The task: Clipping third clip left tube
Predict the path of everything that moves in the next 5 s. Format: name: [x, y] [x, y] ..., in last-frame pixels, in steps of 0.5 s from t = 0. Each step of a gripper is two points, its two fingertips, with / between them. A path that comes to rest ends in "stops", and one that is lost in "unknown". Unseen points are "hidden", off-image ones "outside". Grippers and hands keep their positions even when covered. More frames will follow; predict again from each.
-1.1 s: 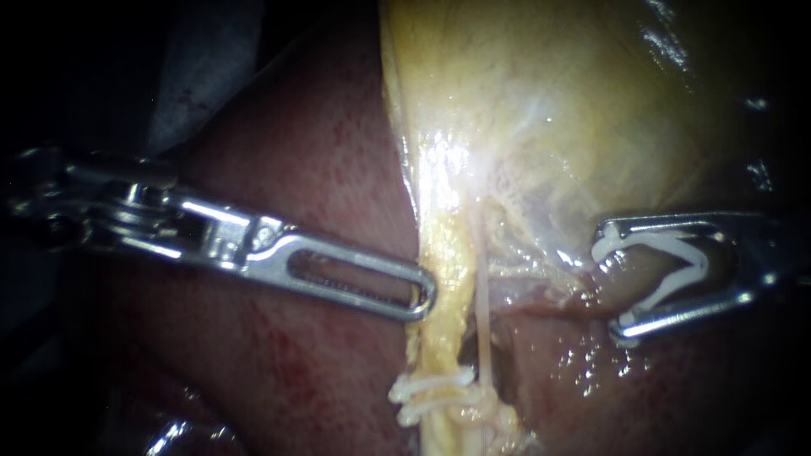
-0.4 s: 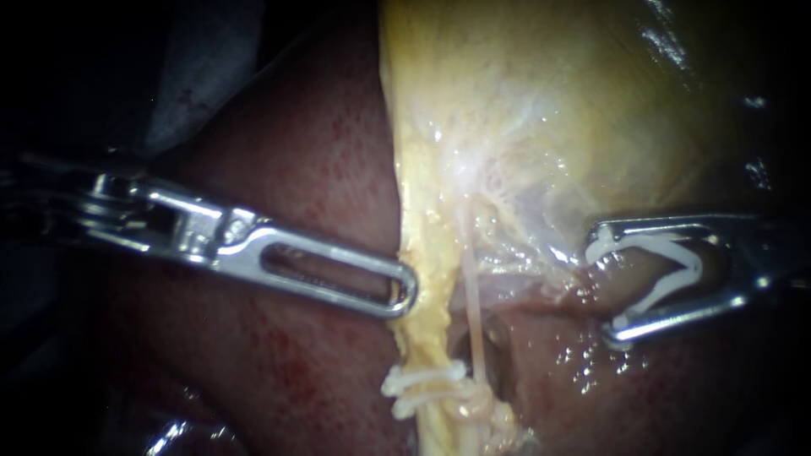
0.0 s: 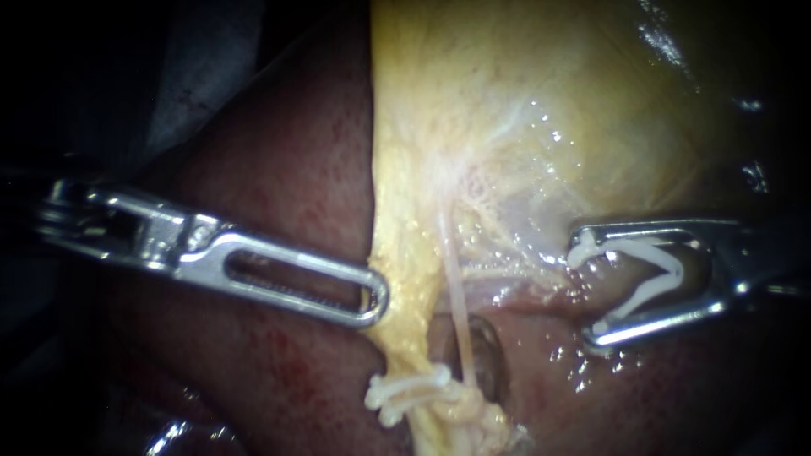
white surgical clip: [630, 277] [550, 308] [495, 348] [481, 344] [464, 342] [437, 342] [418, 352] [405, 356] [409, 345] stops
left gripper: [387, 298]/[379, 304] [388, 298]/[380, 304] [392, 295]/[384, 301] [393, 295]/[385, 301] [397, 295]/[389, 301] [402, 296]/[394, 302] [405, 297]/[397, 304] stops
right gripper: [573, 234]/[588, 339] [499, 269]/[502, 372] [446, 314]/[449, 405] [437, 312]/[431, 399] [428, 313]/[414, 394] [402, 318]/[383, 387] [380, 330]/[370, 396] [367, 334]/[359, 399] [367, 327]/[362, 379] [365, 328]/[360, 379] [370, 329]/[365, 357]

